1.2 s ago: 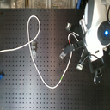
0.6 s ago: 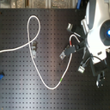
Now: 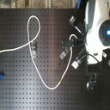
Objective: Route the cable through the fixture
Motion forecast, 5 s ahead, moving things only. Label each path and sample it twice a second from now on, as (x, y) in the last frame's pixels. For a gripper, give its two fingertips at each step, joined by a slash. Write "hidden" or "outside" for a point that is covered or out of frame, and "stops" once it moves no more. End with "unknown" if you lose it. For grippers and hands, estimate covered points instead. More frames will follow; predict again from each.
robot's right gripper: (85, 44)/(85, 43) (84, 44)/(85, 42) (84, 45)/(84, 44) (83, 47)/(83, 45) (80, 46)/(81, 45) (78, 46)/(79, 45) (78, 45)/(78, 44) (78, 44)/(78, 43) (78, 43)/(78, 42) (78, 41)/(78, 40) (78, 44)/(78, 43)

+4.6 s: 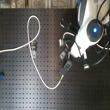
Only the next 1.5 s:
robot's right gripper: (78, 41)/(78, 40) (78, 44)/(78, 43) (77, 43)/(78, 42) (77, 42)/(78, 42)

